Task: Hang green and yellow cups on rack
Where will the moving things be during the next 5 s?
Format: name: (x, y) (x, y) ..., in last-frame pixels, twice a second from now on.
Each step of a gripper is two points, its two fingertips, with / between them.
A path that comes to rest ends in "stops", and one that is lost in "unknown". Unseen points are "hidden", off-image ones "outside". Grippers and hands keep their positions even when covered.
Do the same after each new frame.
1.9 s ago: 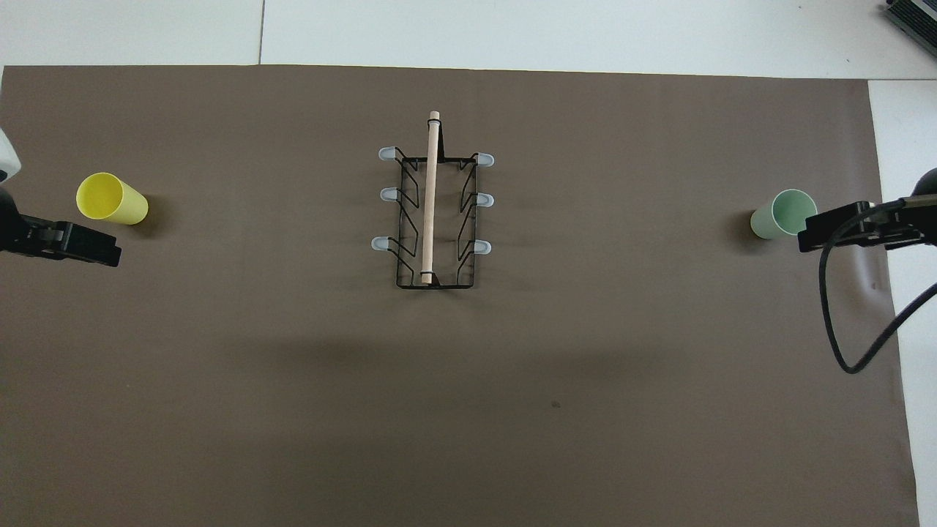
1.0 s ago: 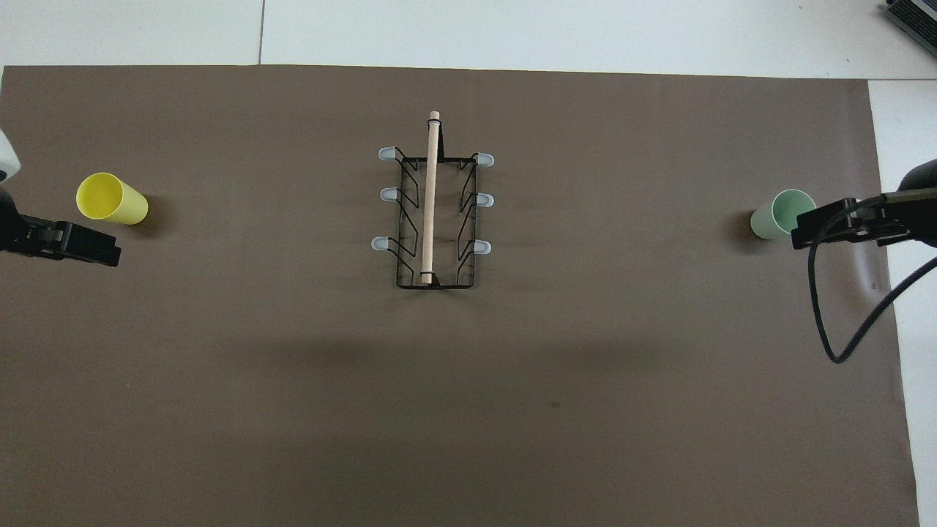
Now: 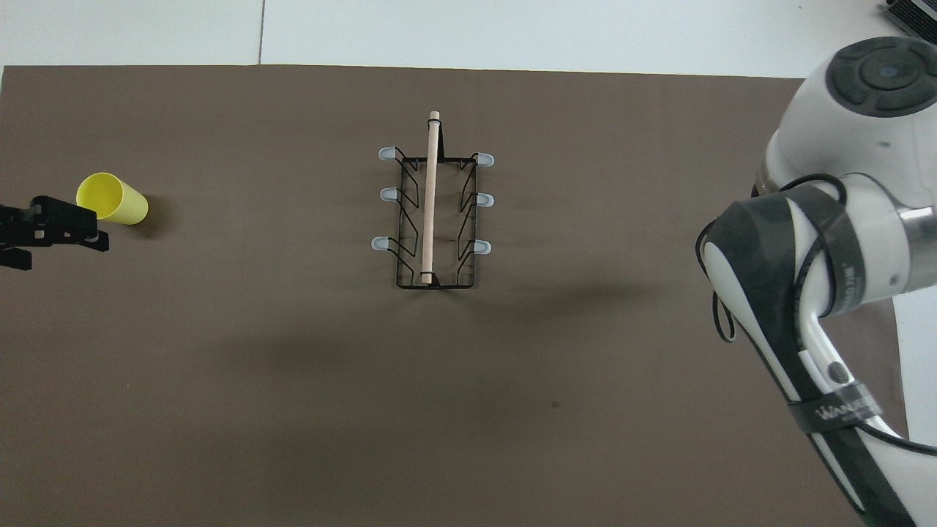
yellow cup: (113, 199) (113, 199) (113, 199) (113, 199) (113, 199) (113, 199) (113, 200) (114, 202) (114, 204) (97, 201) (54, 177)
green cup: hidden hidden (783, 215) (783, 215) (783, 215) (783, 215) (783, 215) (783, 215) (792, 223) stops
robot's left gripper: (99, 241)/(27, 261) (86, 203)/(36, 250) (75, 179)/(48, 234) (74, 168)/(64, 221) (45, 170)/(52, 221) (90, 181)/(102, 226) (117, 184)/(131, 228) (123, 188)/(138, 234) (127, 193)/(138, 227) (98, 184)/(112, 217) (65, 160)/(83, 197)
robot's right gripper: (799, 215)/(732, 243) (820, 215)/(774, 266) (828, 201)/(807, 263) (795, 199)/(795, 258) (748, 195)/(762, 246) (737, 190)/(757, 237) (748, 195)/(769, 241) (768, 194)/(787, 240) (778, 200)/(797, 245) (785, 206)/(798, 237) (782, 202)/(795, 234)

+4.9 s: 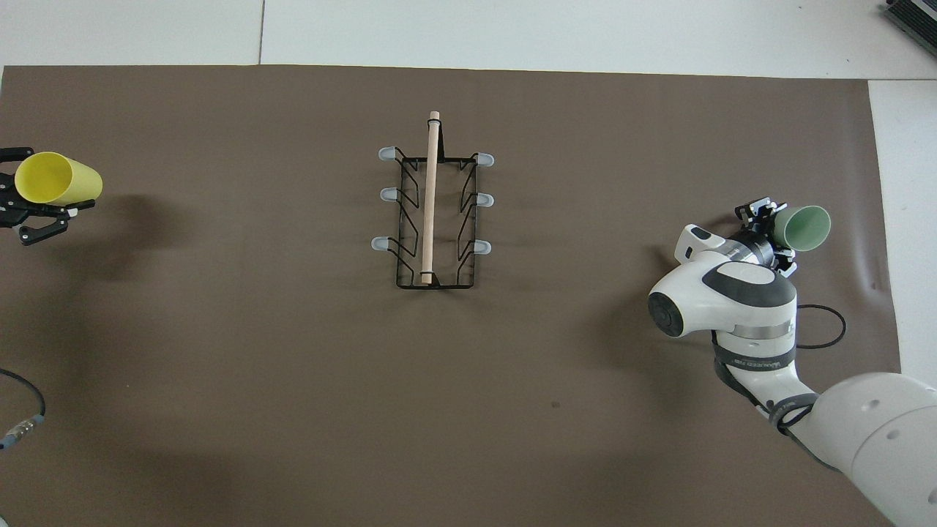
yellow cup: (59, 179) (41, 171) (62, 165) (111, 170) (174, 169) (245, 163) (309, 162) (327, 177) (335, 189) (343, 201) (356, 218)
green cup: (798, 228) (792, 222) (776, 220) (747, 214) (719, 206) (698, 194) (677, 185) (623, 205) (561, 223) (516, 234) (492, 241)
robot's left gripper: (71, 164)/(89, 200) (56, 153)/(70, 194) (76, 143)/(78, 189) (132, 143)/(114, 185) (210, 127)/(175, 159) (292, 113)/(254, 133) (325, 139)/(285, 155) (332, 142)/(295, 164) (345, 160)/(309, 182) (344, 170)/(309, 191) (365, 193)/(329, 213)
robot's right gripper: (783, 204)/(796, 236) (777, 199)/(784, 233) (765, 199)/(761, 235) (742, 192)/(728, 232) (706, 185)/(685, 225) (675, 168)/(653, 208) (661, 153)/(638, 197) (623, 177)/(600, 221) (540, 199)/(514, 239) (509, 205)/(482, 242) (488, 215)/(464, 250)

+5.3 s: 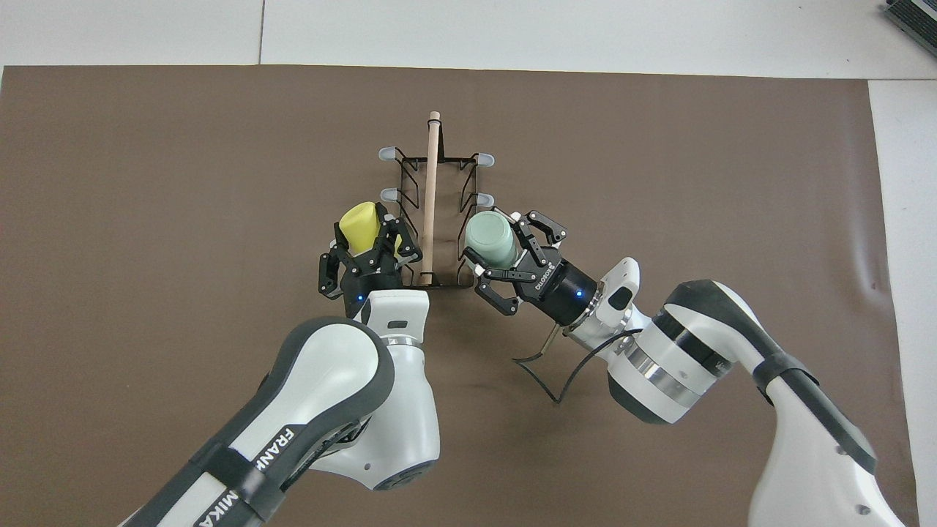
yellow cup: (367, 233) (381, 250) (386, 252) stops
green cup: (492, 240) (475, 244) stops
robot's left gripper: (381, 209)/(344, 227) (393, 226)/(357, 242) (398, 226)/(361, 242) (402, 224)/(351, 245) (388, 209)/(336, 230) (369, 180)/(315, 205) (321, 130)/(263, 160) (274, 106)/(208, 134) (230, 107)/(162, 127) (160, 125)/(86, 133) (120, 168)/(41, 164)
robot's right gripper: (488, 213)/(463, 249) (471, 217)/(447, 251) (472, 220)/(448, 253) (483, 215)/(451, 261) (485, 216)/(452, 261) (503, 194)/(464, 241) (518, 178)/(477, 230) (586, 152)/(553, 212) (630, 148)/(606, 211) (680, 145)/(653, 207) (729, 190)/(699, 242)

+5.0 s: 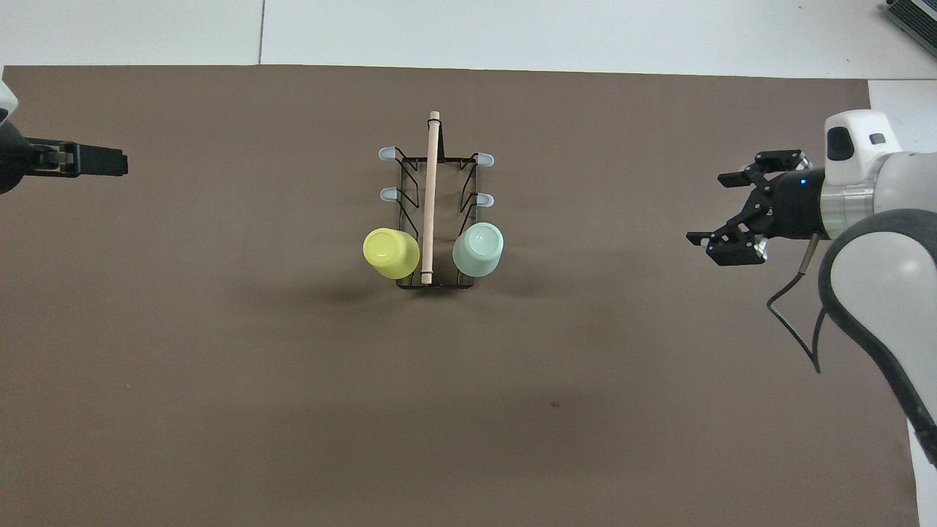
robot's left gripper: (118, 164)/(40, 160) (119, 205)/(43, 194) (108, 224)/(32, 214) (107, 238)/(32, 229) (108, 240)/(32, 229) (107, 238)/(29, 227) (115, 244)/(38, 232) (109, 258)/(30, 251) stops
robot's right gripper: (723, 185)/(693, 238) (784, 252)/(743, 290) (841, 303)/(782, 323) (879, 316)/(811, 336) (892, 307)/(820, 323) (871, 275)/(799, 284) (854, 266)/(781, 270) stops

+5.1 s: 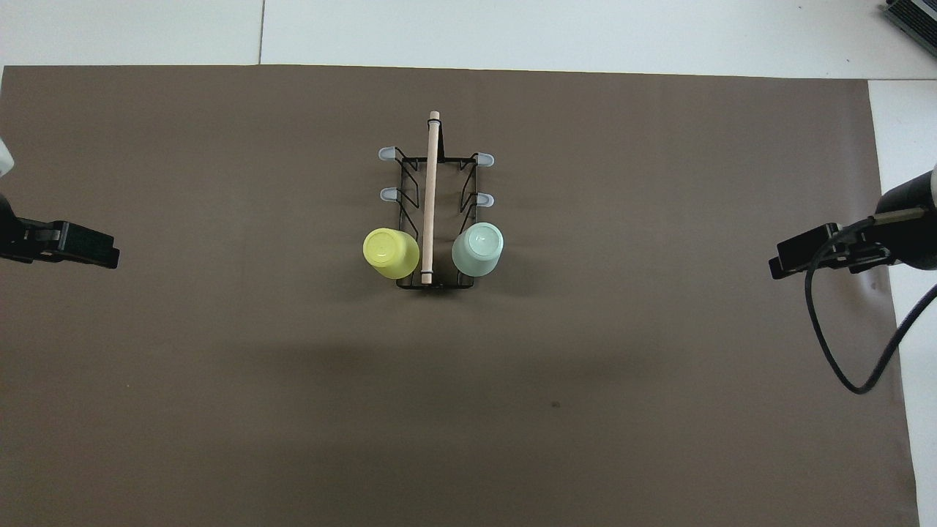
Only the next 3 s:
robot's left gripper: (110, 258)/(30, 254) (110, 258)/(30, 254) (111, 251)/(31, 247) (109, 237)/(28, 233) (108, 241)/(27, 238) (108, 246)/(28, 242) (100, 245)/(19, 238)
robot's right gripper: (850, 264)/(777, 270) (857, 264)/(783, 268) (869, 259)/(794, 261) (870, 238)/(795, 241) (860, 225)/(787, 228) stops

